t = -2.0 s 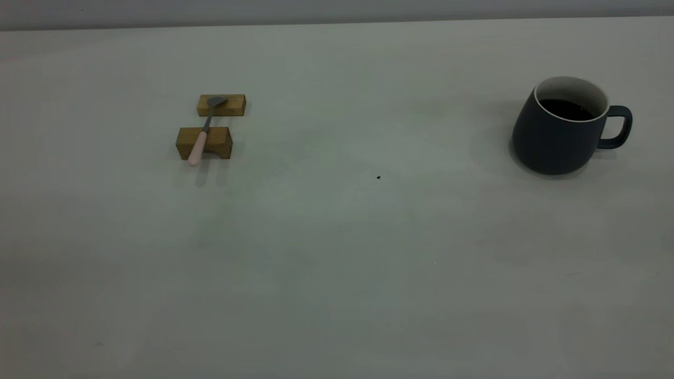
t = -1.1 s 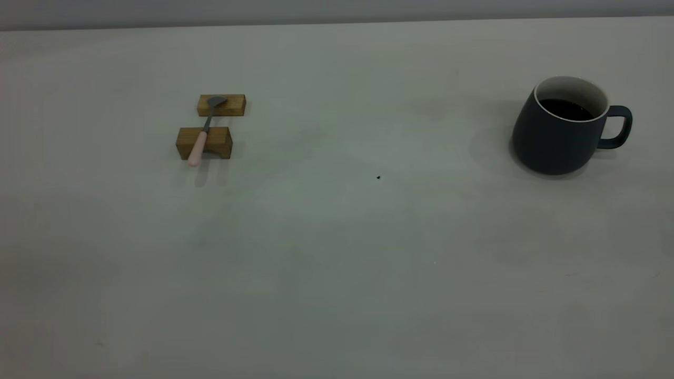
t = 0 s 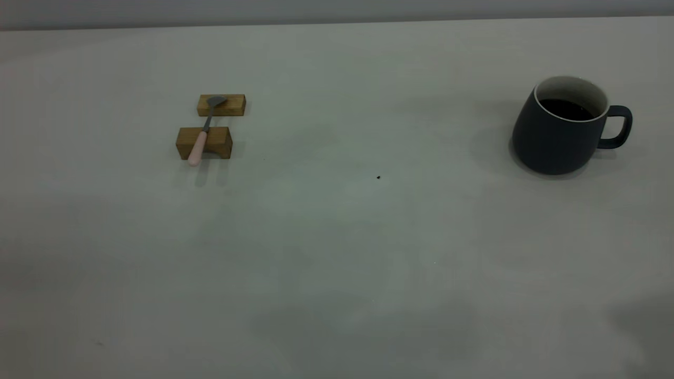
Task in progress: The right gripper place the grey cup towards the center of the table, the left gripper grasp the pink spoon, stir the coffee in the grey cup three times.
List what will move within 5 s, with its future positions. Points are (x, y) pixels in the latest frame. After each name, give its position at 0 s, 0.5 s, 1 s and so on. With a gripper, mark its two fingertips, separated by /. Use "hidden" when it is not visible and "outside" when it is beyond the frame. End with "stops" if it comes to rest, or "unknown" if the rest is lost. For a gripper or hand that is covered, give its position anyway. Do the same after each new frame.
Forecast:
dark grey cup of coffee: (563, 125) (563, 125) (563, 125) (560, 125) (551, 124) (507, 119) (414, 101) (372, 111) (356, 117) stops
robot's right gripper: outside (672, 54)/outside (624, 112)/(637, 76) (630, 129)/(639, 95) (607, 146)/(614, 111) (541, 160)/(544, 124) (451, 131)/(453, 94) (410, 142)/(409, 104) (403, 148)/(403, 110) (389, 54)/(428, 48) outside

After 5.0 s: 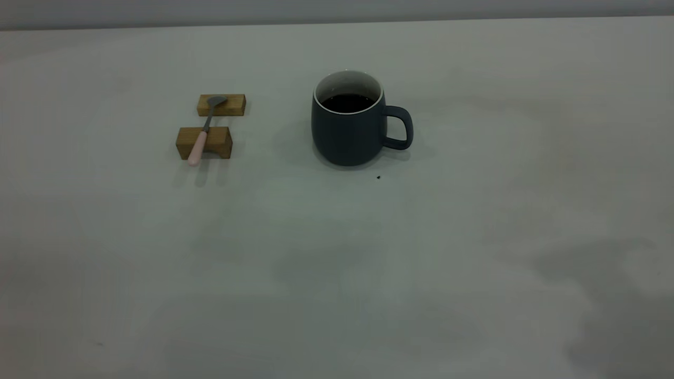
robot's left gripper: outside outside outside outside outside outside (29, 95)/(86, 92) (145, 137)/(190, 136) (172, 140)/(216, 137) (184, 159)/(226, 156) (201, 166)/(212, 165)

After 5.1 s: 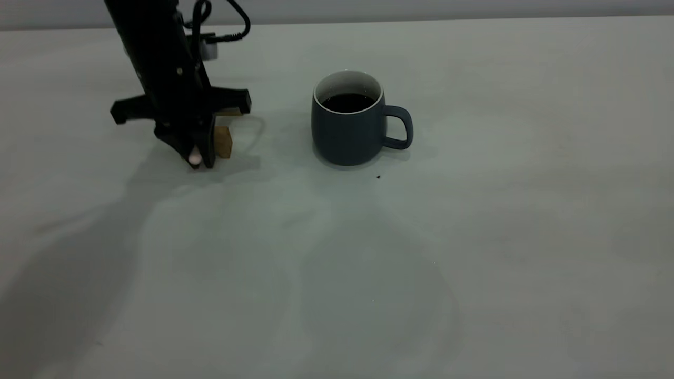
pink-handled spoon: (205, 130) (226, 21) (298, 2) (359, 18) (371, 54) (366, 66) (358, 63) (380, 71) (384, 73) (379, 76) (348, 81)
robot's left gripper: (200, 161)/(210, 160) (232, 45)/(242, 39) outside outside (410, 12)/(406, 8) (394, 37)/(391, 33) (392, 35)/(388, 31) (403, 61)/(402, 56) (392, 38)/(389, 33) (419, 54)/(417, 49) (376, 49)/(374, 45)

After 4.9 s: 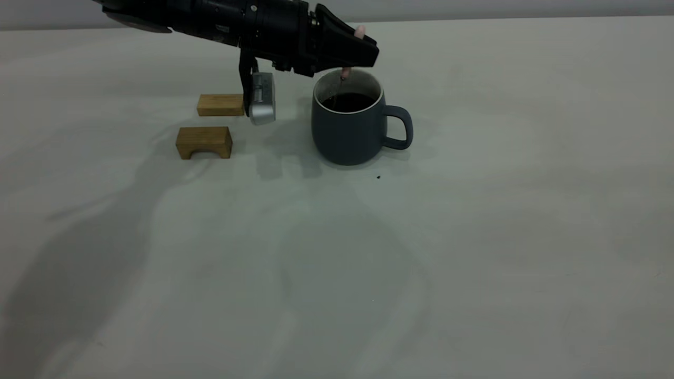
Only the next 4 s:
pink-handled spoon: (342, 83) (377, 71) (365, 86) (351, 91) (368, 95) stops
robot's left gripper: (376, 56)/(374, 51) (413, 41)/(409, 37) (387, 76)/(386, 70) (384, 71)/(382, 65) (371, 120)/(378, 95) (186, 112)/(230, 97) outside outside outside

